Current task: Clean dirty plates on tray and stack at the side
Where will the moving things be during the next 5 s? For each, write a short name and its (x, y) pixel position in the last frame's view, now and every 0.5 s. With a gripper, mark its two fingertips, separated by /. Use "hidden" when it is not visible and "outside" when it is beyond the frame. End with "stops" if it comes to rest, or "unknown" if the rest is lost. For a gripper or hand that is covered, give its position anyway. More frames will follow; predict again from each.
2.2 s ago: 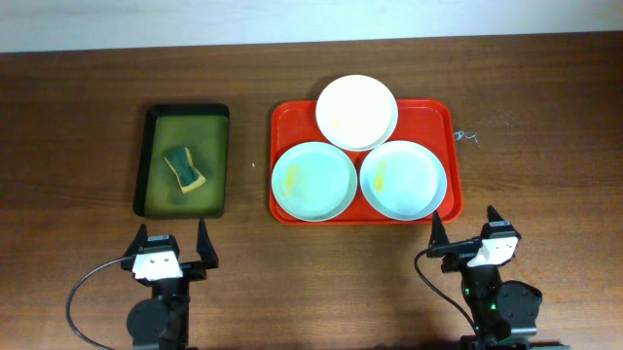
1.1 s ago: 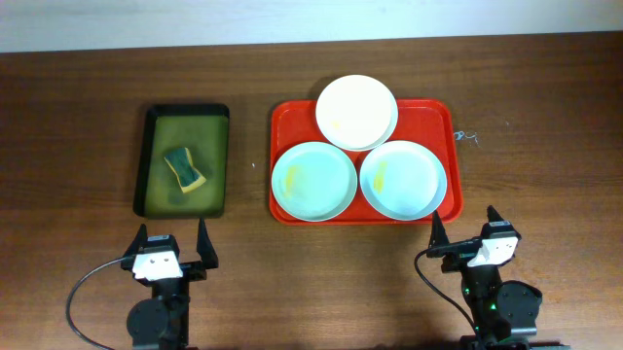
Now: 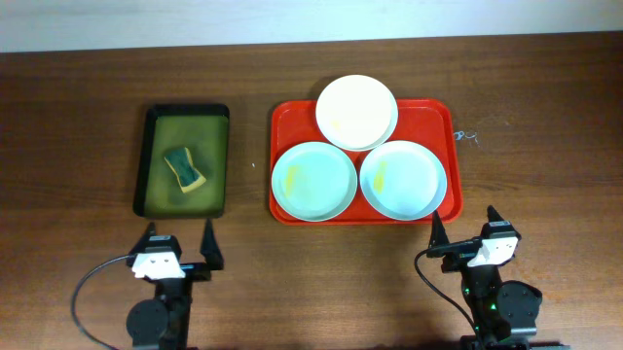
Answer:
green and yellow sponge: (185, 169) (185, 169) (185, 169) (185, 169) (185, 170) (186, 174) (182, 180) (180, 181) (180, 159) (195, 144) (247, 160)
robot's left gripper: (153, 224)/(205, 219) (187, 208)/(237, 241) (157, 121)/(213, 125) (153, 156)/(196, 137) (175, 167)/(195, 158) (185, 169)/(187, 169) (169, 183)/(201, 169) (185, 184)/(185, 184) (183, 153)/(183, 153) (196, 124)/(196, 124) (324, 180)/(324, 180)

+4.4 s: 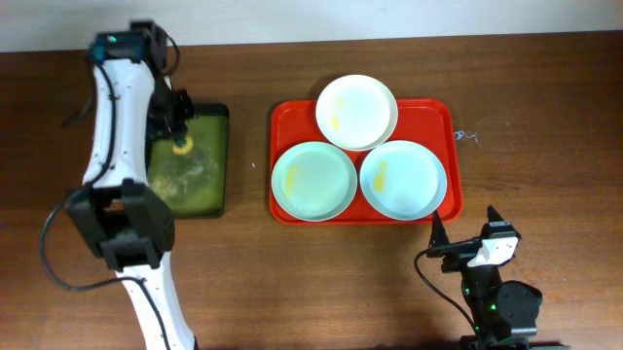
green and yellow sponge: (181, 139) (233, 156) (285, 173) (310, 181) stops
robot's left gripper: (185, 140)/(185, 140) (318, 163)/(318, 163) (295, 183)/(338, 182) (160, 173)/(214, 149) (141, 204)/(193, 178) (146, 205)/(197, 179) (150, 204)/(200, 177) (151, 198)/(200, 171) (151, 198)/(201, 171) (151, 197)/(201, 170) (233, 167)/(252, 161)
robot's right gripper: (436, 212)/(487, 208) (436, 212)/(487, 208) (436, 212)/(487, 208) (436, 212)/(487, 208) (423, 246)/(457, 204) (429, 158)/(479, 143) (346, 160)/(372, 159) (335, 176)/(354, 174) (336, 164)/(359, 159) (341, 175)/(362, 169) (348, 192)/(359, 191)

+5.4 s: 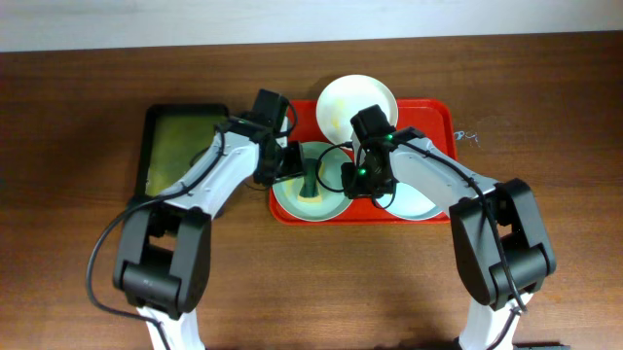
green and yellow sponge: (311, 181) (310, 181) (309, 183) (289, 186) (296, 177) (265, 181) (206, 167) (160, 190) stops
pale green plate: (314, 181) (313, 181) (313, 181) (313, 181) (314, 181) (319, 178) (329, 175) stops
robot's left gripper: (285, 174)/(305, 169) (297, 181)/(312, 178) (304, 180)/(311, 179) (279, 181)/(279, 181) (297, 170)/(297, 170) (269, 181)/(269, 181) (196, 161)/(196, 161) (152, 183)/(152, 183) (154, 180)/(154, 180) stops
robot's right gripper: (347, 194)/(356, 194) (345, 192)/(355, 192) (345, 192)/(355, 192) (345, 192)/(355, 192) (345, 191)/(354, 191) (346, 188)/(348, 188) (369, 132)/(369, 132) (365, 132)/(392, 125) (364, 173)/(385, 170) (355, 172)/(370, 170) (359, 169)/(369, 167)

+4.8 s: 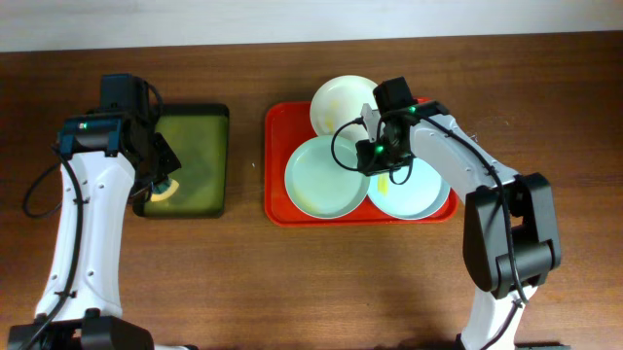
green and yellow sponge: (163, 186) (163, 186) (163, 186) (164, 186) (165, 187) (166, 188) (166, 188) (166, 186) (175, 175) (192, 167) (205, 151)
pale green plate: (327, 177) (330, 179) (327, 147) (320, 136) (431, 128) (494, 131) (494, 137) stops
white plate: (350, 113) (350, 113) (350, 113) (350, 113) (350, 113) (350, 113) (350, 113) (341, 127) (323, 155) (316, 164) (316, 166)
robot's left gripper: (154, 178)/(154, 178) (154, 178)/(154, 178) (155, 179)/(155, 179) (156, 180)/(156, 180) (159, 181)/(159, 181) (160, 181)/(160, 181) (160, 180)/(160, 180) (160, 180)/(160, 180) (164, 164)/(164, 164) (193, 171)/(193, 171) (198, 152)/(198, 152)
robot's right gripper: (360, 169)/(370, 168) (370, 168)/(370, 168) (354, 110)/(354, 110) (336, 112)/(336, 112) (487, 116)/(487, 116) (523, 137)/(544, 153) (405, 80)/(436, 81) (378, 114)/(381, 114) (357, 152)/(357, 152) (354, 153)/(354, 153) (353, 157)/(355, 156)

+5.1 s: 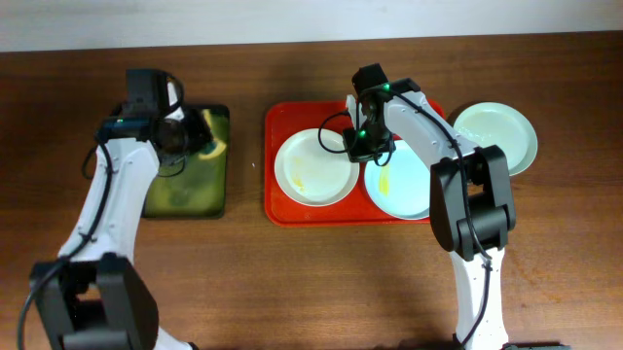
green and yellow sponge: (209, 138) (298, 154) (305, 160) (310, 181) (266, 164) (223, 172) (200, 180) stops
white plate: (316, 167) (316, 167) (316, 167) (316, 167) (324, 161) (335, 114) (356, 110) (471, 120) (497, 127) (495, 132) (494, 138)
robot's left gripper: (207, 136)/(207, 136) (303, 156)/(303, 156) (280, 167)/(280, 167) (311, 179)/(311, 179) (261, 165)/(261, 165) (216, 162)/(216, 162) (188, 174)/(188, 174) stops
robot's right gripper: (354, 160)/(356, 159) (354, 161)/(354, 161) (354, 161)/(354, 161) (354, 161)/(354, 161) (359, 158)/(360, 158) (368, 87)/(368, 87) (361, 75)/(362, 74) (528, 119)/(528, 119) (509, 129)/(525, 145) (414, 150)/(439, 141) (421, 180)/(444, 172)

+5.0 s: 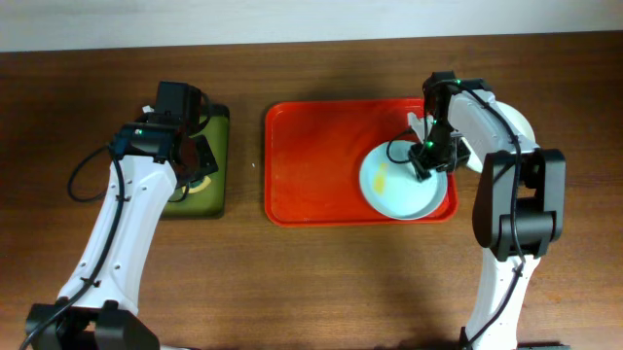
green and yellow sponge: (197, 179) (201, 164) (202, 157) (200, 161) (218, 127) (286, 149) (327, 174) (319, 182) (327, 180) (283, 156) (208, 150)
light blue plate: (403, 180) (392, 178) (381, 176) (368, 174) (345, 181) (346, 181) (343, 180) stops
robot's left gripper: (188, 170)/(188, 170) (189, 165)/(189, 165) (192, 148)/(192, 148) (195, 167)/(195, 167) (214, 129)/(214, 129) (284, 149)/(284, 149) (338, 173)/(338, 173) (302, 174)/(302, 174) (326, 188)/(326, 188) (287, 162)/(287, 162) (193, 153)/(193, 153)
robot's right gripper: (421, 180)/(444, 172) (419, 181)/(435, 181) (416, 181)/(418, 182) (411, 179)/(411, 179) (376, 171)/(387, 169) (385, 184)/(385, 184) (382, 181)/(383, 181) stops

